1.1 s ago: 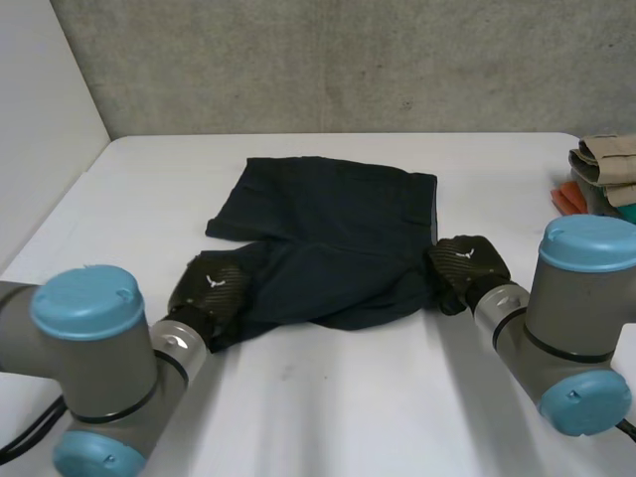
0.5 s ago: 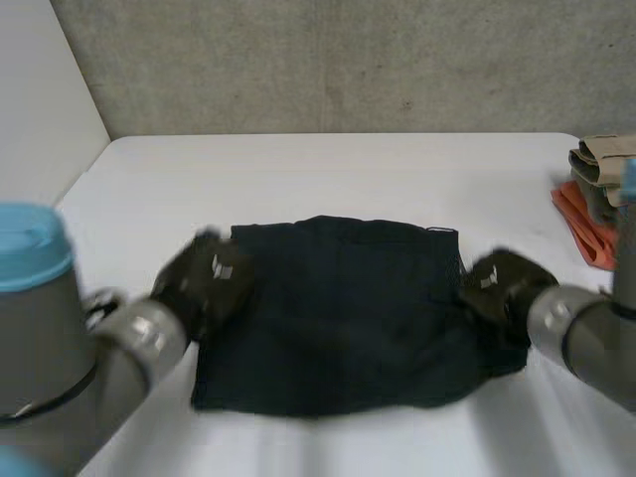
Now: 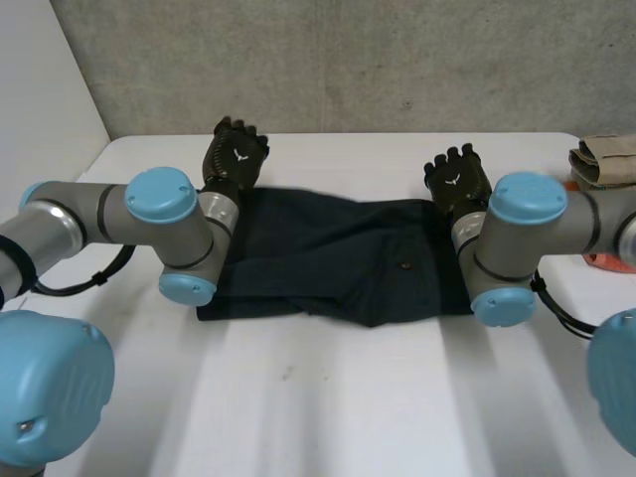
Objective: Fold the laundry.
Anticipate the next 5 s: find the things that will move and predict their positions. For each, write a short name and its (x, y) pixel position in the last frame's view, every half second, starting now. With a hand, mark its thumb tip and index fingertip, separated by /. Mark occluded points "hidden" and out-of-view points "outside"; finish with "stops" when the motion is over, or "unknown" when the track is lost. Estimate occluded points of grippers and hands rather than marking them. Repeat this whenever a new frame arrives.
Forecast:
dark navy shorts: (338, 258) (338, 260) (337, 263) (335, 272) (333, 280) (338, 284) (326, 282) (350, 228) (421, 170) (623, 122) (616, 161)
left robot hand: (253, 189)/(263, 140) (255, 203)/(270, 150) (258, 213)/(277, 152) (264, 207)/(285, 120) (270, 202)/(293, 88) (296, 318)/(296, 248) (338, 198)/(404, 87) (351, 201)/(434, 81) (365, 193)/(454, 61) (383, 155)/(446, 6) (397, 191)/(492, 35)
right robot hand: (437, 207)/(428, 167) (447, 255)/(435, 218) (448, 289)/(432, 248) (411, 264)/(389, 194) (374, 238)/(345, 141) (390, 313)/(360, 246) (381, 338)/(343, 256) (382, 244)/(362, 172) (383, 169)/(378, 104) outside outside

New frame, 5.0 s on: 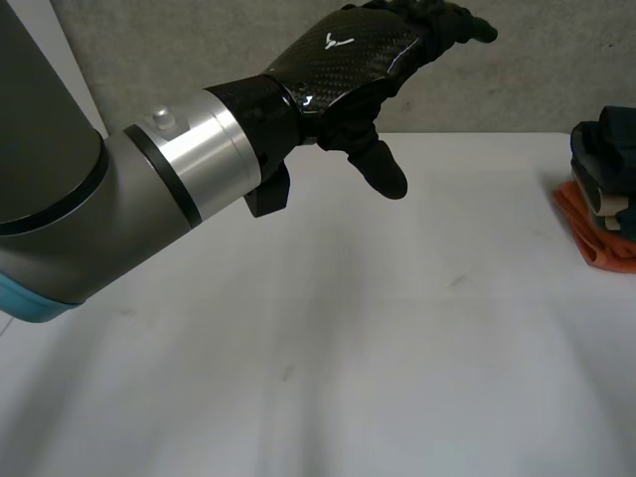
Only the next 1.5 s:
dark navy shorts: (616, 161) (619, 179) (621, 194) hidden
left robot hand: (397, 191)/(492, 35) (293, 190)/(341, 56) (188, 200)/(200, 86) (103, 238)/(122, 139)
right robot hand: outside outside (533, 178)/(536, 66) (508, 207)/(502, 102)

